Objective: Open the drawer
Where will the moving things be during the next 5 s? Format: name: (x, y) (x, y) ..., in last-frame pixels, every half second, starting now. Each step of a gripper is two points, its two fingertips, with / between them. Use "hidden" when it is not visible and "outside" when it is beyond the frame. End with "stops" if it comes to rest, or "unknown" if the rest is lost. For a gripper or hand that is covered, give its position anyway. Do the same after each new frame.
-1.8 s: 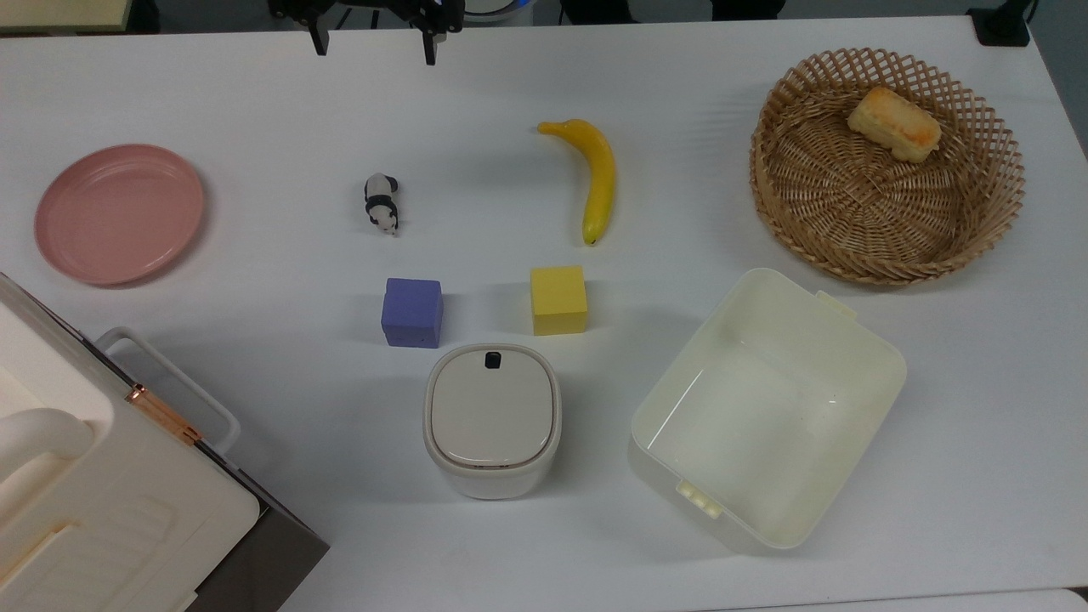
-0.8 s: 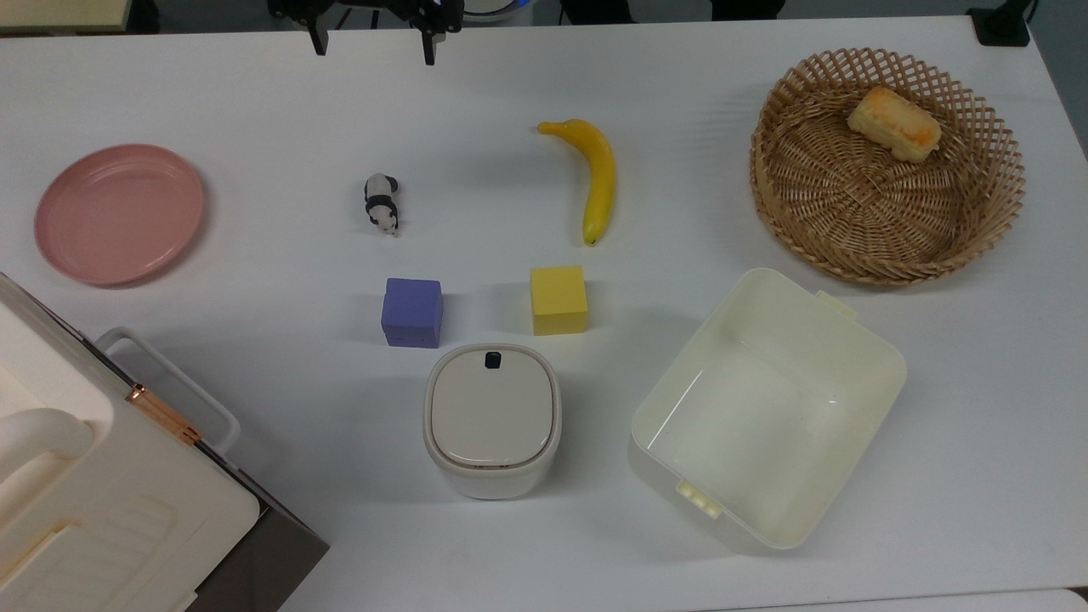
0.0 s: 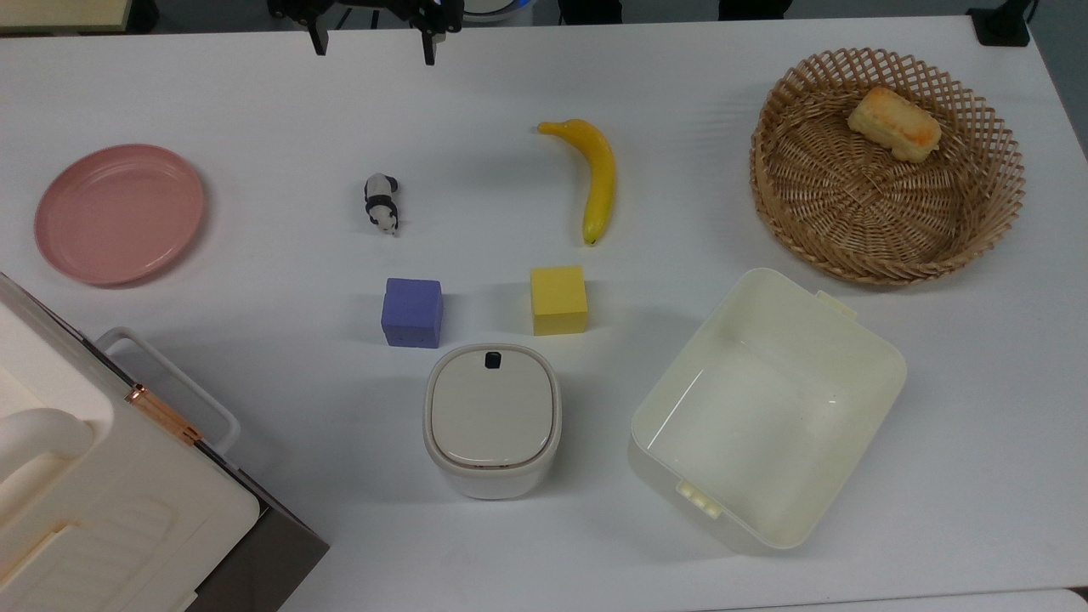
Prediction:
gripper: (328, 49)/(427, 58) (331, 50)/(429, 58) (336, 50)/(435, 58) (339, 51)/(437, 59) (338, 51)/(436, 59) (336, 51)/(435, 59) (336, 61)/(435, 66) (312, 146)/(410, 137) (274, 239)/(368, 220) (225, 311)/(318, 292) (190, 346)/(281, 326)

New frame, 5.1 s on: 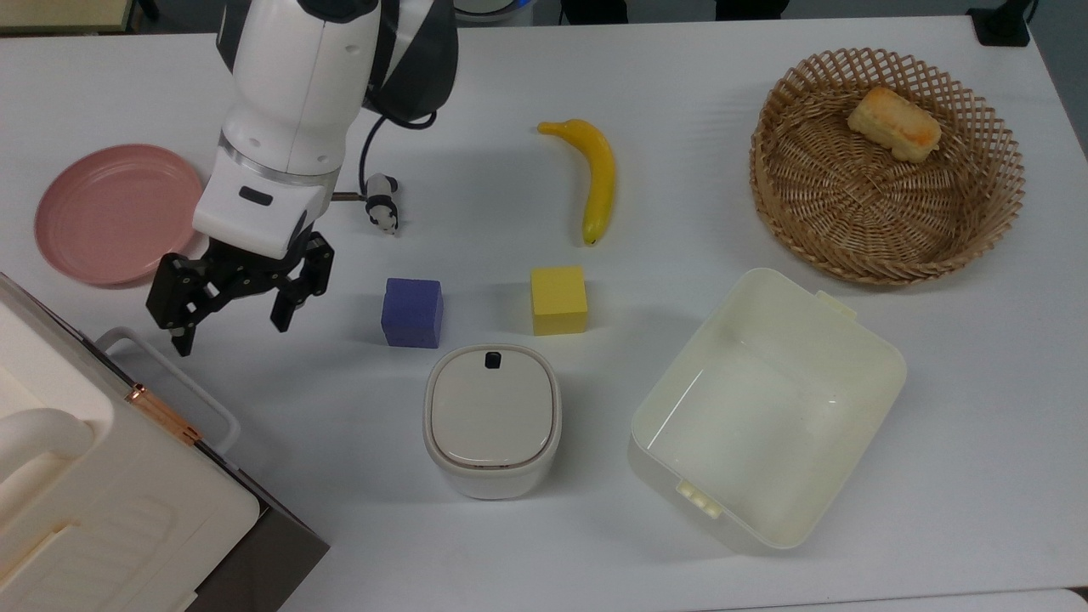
wooden drawer with white handle: (87, 466) (87, 466) (87, 466) (87, 466) (92, 463) (92, 462) (115, 443) (154, 411) (178, 393) stops
gripper: (184, 347)/(274, 328) (135, 364)/(221, 345) (154, 369)/(227, 350) (162, 376)/(216, 358) (167, 384)/(194, 375) (169, 383)/(183, 378) (178, 375)/(192, 371) (237, 329)/(250, 325) (266, 311)/(278, 307) (267, 304)/(322, 292) (341, 233)/(418, 222)

